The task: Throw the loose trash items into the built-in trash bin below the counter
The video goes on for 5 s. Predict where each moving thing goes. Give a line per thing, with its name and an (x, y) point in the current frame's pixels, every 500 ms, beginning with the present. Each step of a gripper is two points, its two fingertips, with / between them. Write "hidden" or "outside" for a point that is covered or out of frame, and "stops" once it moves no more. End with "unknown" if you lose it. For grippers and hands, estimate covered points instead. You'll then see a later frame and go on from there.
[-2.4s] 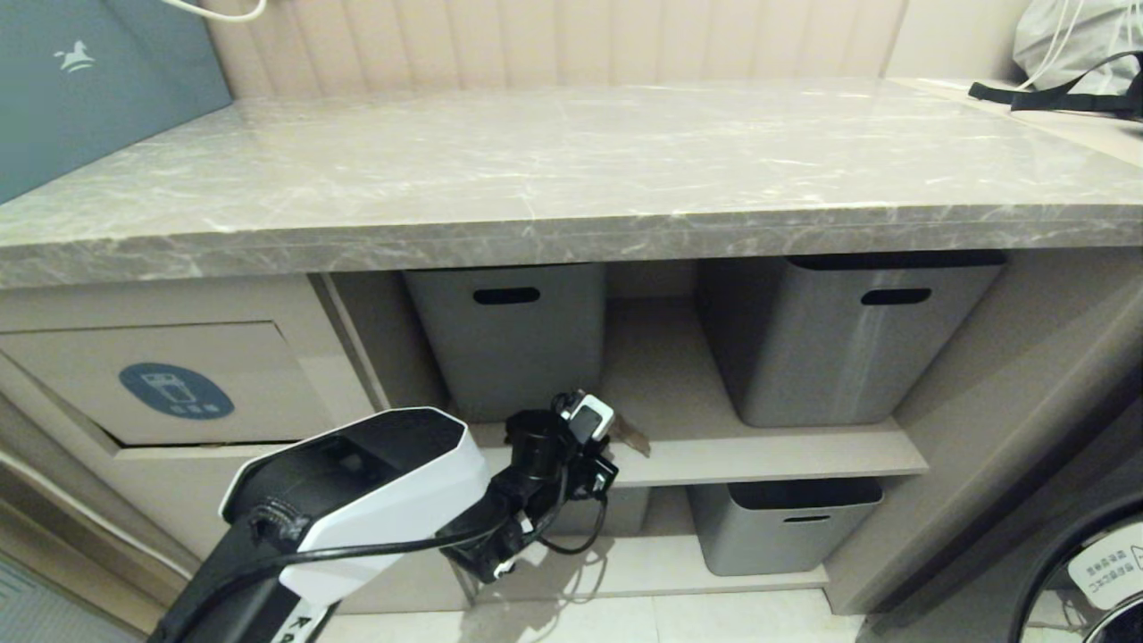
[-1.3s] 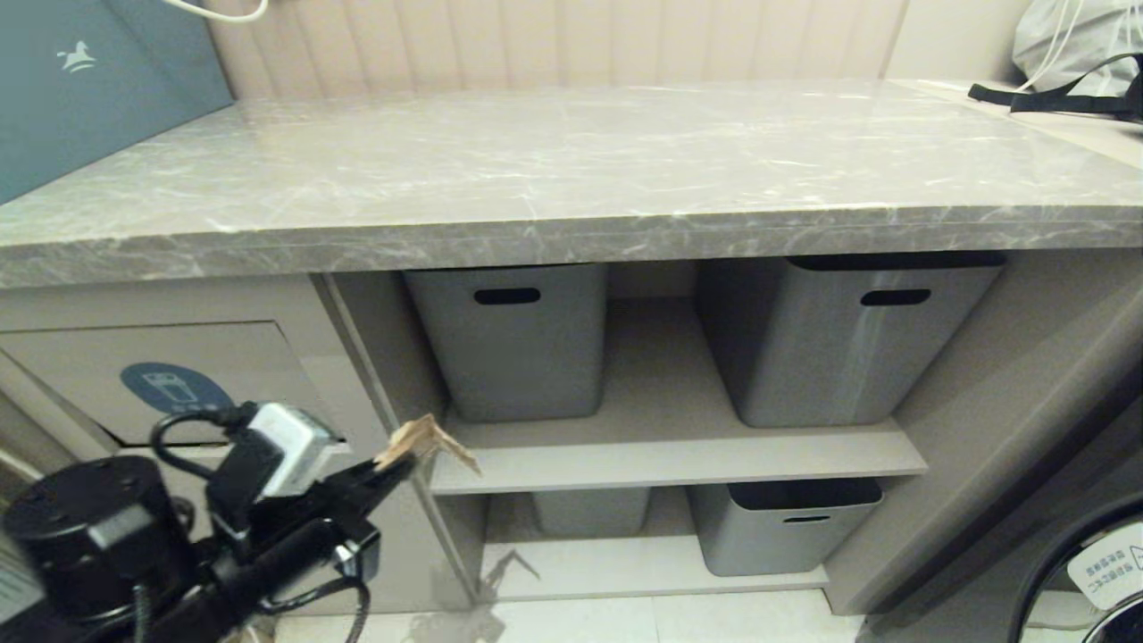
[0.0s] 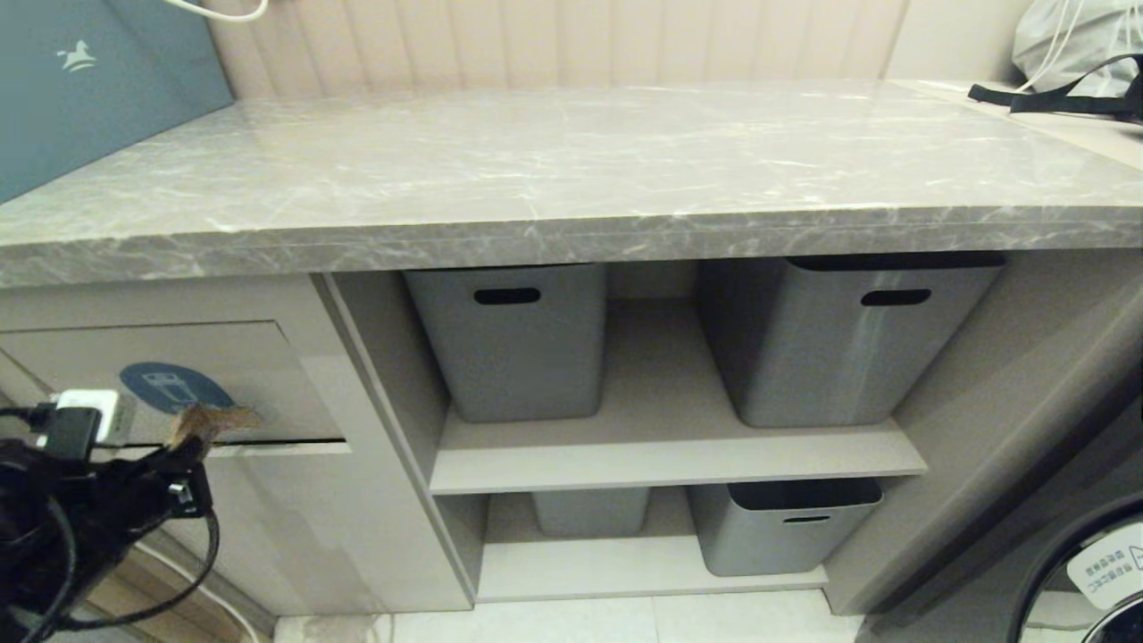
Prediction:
brown and teal cardboard scrap: (211, 423) (253, 415) (271, 398) (293, 410) (299, 420) (277, 432) (268, 437) stops
bin flap with blue sticker: (173, 384) (178, 372) (182, 363) (180, 368) (180, 369) (179, 376) (179, 377) (179, 377) (177, 379) (179, 376) (184, 361)
robot's left gripper: (212, 446)/(216, 446) (251, 433)/(254, 434) (272, 415)/(275, 416) (269, 405)/(283, 407) (248, 400)/(301, 409) (225, 405)/(298, 417) (203, 411)/(289, 424) (206, 413)/(269, 423) (234, 439)/(237, 439) (256, 413)/(259, 414) (274, 378)/(277, 379)

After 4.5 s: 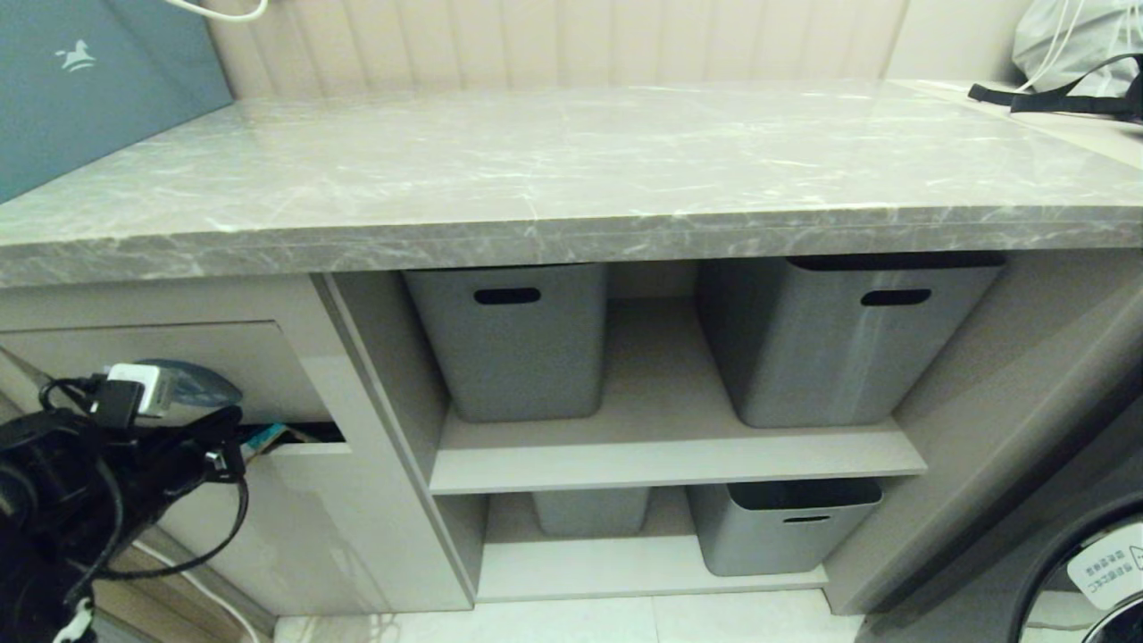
robot's left gripper: (254, 416)/(257, 416) (274, 379)/(277, 380) (271, 387)/(274, 388) (249, 427)/(252, 427) (245, 421)/(248, 421) (256, 448)/(259, 448) (267, 467)/(270, 467) (281, 448)/(283, 448) (282, 429)/(284, 429) (282, 404)/(284, 405) (281, 401)/(284, 401)

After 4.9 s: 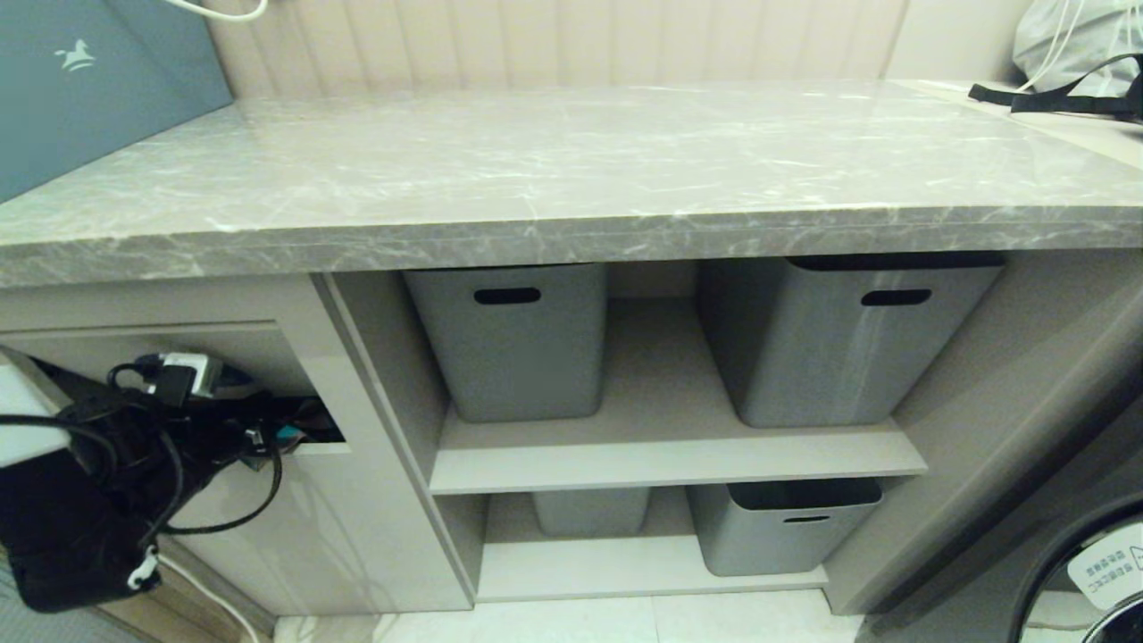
brown and teal cardboard scrap: (286, 438) (275, 448) (271, 449) (269, 447) (272, 445) (275, 441) (305, 413) hidden hidden hidden hidden
bin flap with blue sticker: (180, 368) (176, 381) (175, 384) (175, 384) (182, 381) (187, 377) (189, 333) (183, 367) (182, 374) stops
robot's left gripper: (283, 398)/(286, 398) (269, 422)/(271, 423) (272, 465)/(274, 465) (292, 469)/(295, 469) (303, 459)/(306, 459) (302, 449)/(305, 450) (287, 394)/(289, 394) (287, 390)/(290, 391) (282, 406)/(285, 406) (260, 459)/(263, 460) (243, 495)/(247, 495)

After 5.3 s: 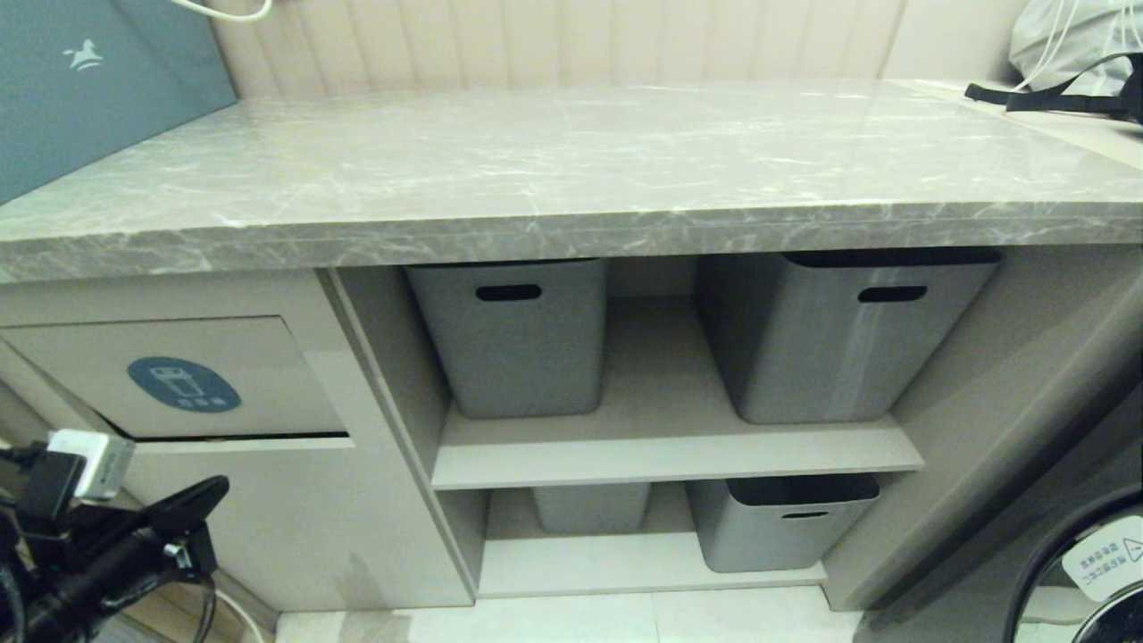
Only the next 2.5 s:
robot's left gripper: (239, 490)/(242, 490) (217, 487)/(221, 487) (156, 592)/(160, 594) outside outside outside

